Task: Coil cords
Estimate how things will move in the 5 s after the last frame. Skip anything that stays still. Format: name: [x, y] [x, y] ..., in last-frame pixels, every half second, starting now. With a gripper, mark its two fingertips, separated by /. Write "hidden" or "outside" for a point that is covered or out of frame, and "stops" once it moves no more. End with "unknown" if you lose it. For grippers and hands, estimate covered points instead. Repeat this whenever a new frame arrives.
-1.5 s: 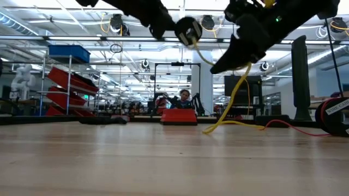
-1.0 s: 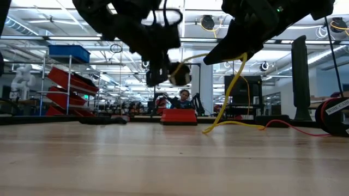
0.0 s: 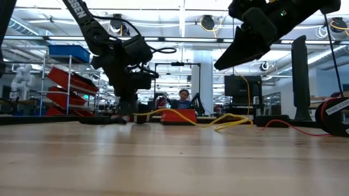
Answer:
robot's left gripper: [134, 109]/[134, 109] [135, 115]/[135, 117] [139, 119]/[141, 121] [142, 121]/[144, 122] stops
robot's right gripper: [217, 66]/[218, 68] [216, 61]/[220, 61] [226, 80]/[230, 79] [212, 98]/[217, 96] [190, 101]/[196, 101] [182, 83]/[189, 85] [182, 82]/[188, 84] [177, 84]/[183, 86] [181, 77]/[185, 79] [168, 102]/[173, 104] [168, 114]/[170, 114]

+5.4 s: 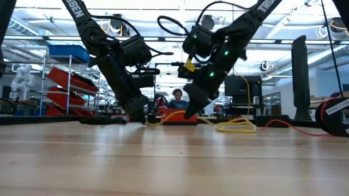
small black spool of yellow cord: [145, 117] [194, 120] [247, 120] [256, 118] stops
yellow cord: [215, 123] [259, 110] [294, 100] [302, 108] [302, 115] [302, 115] [302, 115] [300, 115] [305, 128] stops
labelled black spool of red wire: [337, 117] [337, 117] [342, 117] [343, 117] [344, 117] [344, 117] [344, 117] [340, 113] [338, 93] [316, 73] [299, 76]
red wire: [294, 128] [296, 128] [300, 128] [301, 129] [302, 130] [302, 130] [302, 130] [307, 130] [327, 130] [332, 125] [333, 118]
robot's right gripper: [187, 117]/[187, 117] [245, 86]/[245, 86] [280, 68]/[280, 68] [277, 66]/[279, 64] [315, 52]/[312, 55] outside outside outside outside [336, 67]/[336, 67] [314, 70]/[314, 70]

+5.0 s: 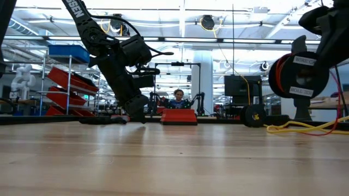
labelled black spool of red wire: [299, 76] [275, 70] [251, 64] [227, 58] [224, 57] [221, 56] [218, 55] [216, 54] [215, 53] stops
red wire: [333, 118] [320, 112] [306, 105] [292, 99] [283, 107] [274, 115] [271, 117] [268, 118] stops
robot's left gripper: [143, 121]/[144, 122] [163, 110]/[165, 110] [195, 62]/[196, 61] [202, 46]/[201, 43] [202, 46]/[202, 42] [201, 45]/[203, 41] [203, 36]/[203, 31] [204, 30]/[203, 24] [204, 35]/[203, 30] [203, 43]/[203, 38] [202, 44]/[202, 42]
robot's right gripper: [314, 70]/[314, 70] [296, 68]/[296, 68] [273, 65]/[273, 65] [240, 54]/[240, 54] [226, 42]/[226, 42] [233, 52]/[233, 52] [226, 49]/[226, 49] [225, 48]/[225, 48] stops

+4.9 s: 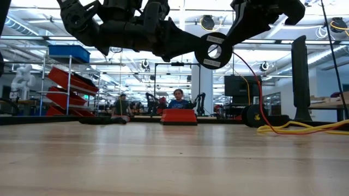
labelled black spool of red wire: [214, 51] [215, 48] [214, 46] [214, 46] [212, 55] [209, 61] [209, 55] [212, 47] [215, 40] [212, 29] [211, 26]
red wire: [267, 117] [268, 116] [267, 115] [267, 115] [265, 111] [253, 111] [240, 111] [248, 106] [255, 103] [258, 95] [252, 94]
robot's left gripper: [202, 44]/[202, 41] [202, 42]/[202, 41] [202, 40]/[202, 40] [202, 40]/[202, 40] [202, 41]/[202, 41] [199, 54]/[199, 54] [199, 47]/[199, 47] [202, 39]/[202, 39] [204, 33]/[204, 33] [200, 23]/[200, 23] [200, 18]/[200, 18]
robot's right gripper: [224, 46]/[224, 46] [224, 45]/[224, 45] [242, 43]/[241, 41] [242, 62]/[242, 61] [243, 66]/[243, 66] [221, 41]/[221, 41] [221, 69]/[221, 69] [250, 86]/[250, 86] [248, 68]/[249, 67] [247, 56]/[250, 53] [235, 55]/[239, 52]

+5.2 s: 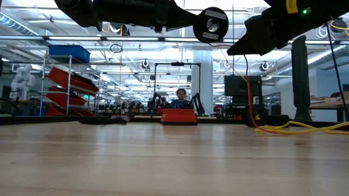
labelled black spool of red wire: [211, 25] [209, 17] [210, 14] [210, 14] [210, 15] [210, 16] [211, 16] [208, 28] [201, 41] [200, 39] [200, 37]
red wire: [249, 93] [239, 94] [209, 100] [209, 100] [209, 101] [210, 100] [210, 99] [214, 89] [222, 80] [213, 87] [210, 103]
robot's left gripper: [199, 19]/[199, 19] [198, 11]/[198, 11] [198, 8]/[198, 8] [198, 11]/[198, 11] [198, 10]/[198, 10] [198, 10]/[198, 10] [199, 10]/[199, 10] [198, 17]/[198, 17] [190, 38]/[190, 38] [188, 37]/[188, 37] [188, 34]/[188, 34]
robot's right gripper: [230, 52]/[235, 50] [219, 58]/[223, 57] [207, 58]/[211, 57] [225, 56]/[230, 54] [219, 70]/[224, 67] [212, 72]/[216, 70] [215, 72]/[217, 73] [219, 59]/[219, 59] [212, 16]/[212, 16] [205, 21]/[205, 21] [208, 74]/[208, 74]

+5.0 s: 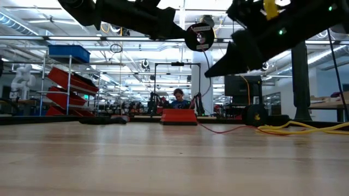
labelled black spool of red wire: [200, 37] [198, 46] [203, 39] [210, 28] [212, 23] [212, 25] [215, 31] [213, 29] [213, 28] stops
red wire: [210, 103] [212, 99] [220, 95] [221, 89] [221, 87] [221, 87] [221, 90] [221, 88] [222, 87] stops
robot's left gripper: [188, 34]/[188, 34] [187, 42]/[187, 42] [192, 36]/[192, 36] [197, 26]/[197, 26] [199, 21]/[199, 21] [199, 23]/[199, 23] [199, 20]/[200, 19] [204, 8]/[204, 6] [203, 16]/[203, 14] [203, 17]/[203, 16] [202, 19]/[202, 19]
robot's right gripper: [208, 74]/[208, 74] [213, 56]/[217, 55] [232, 15]/[236, 15] [225, 9]/[228, 9] [219, 17]/[219, 17] [221, 20]/[221, 20] [223, 26]/[223, 26] [221, 21]/[221, 21] [221, 21]/[221, 21] [220, 18]/[220, 18] [220, 17]/[220, 17]

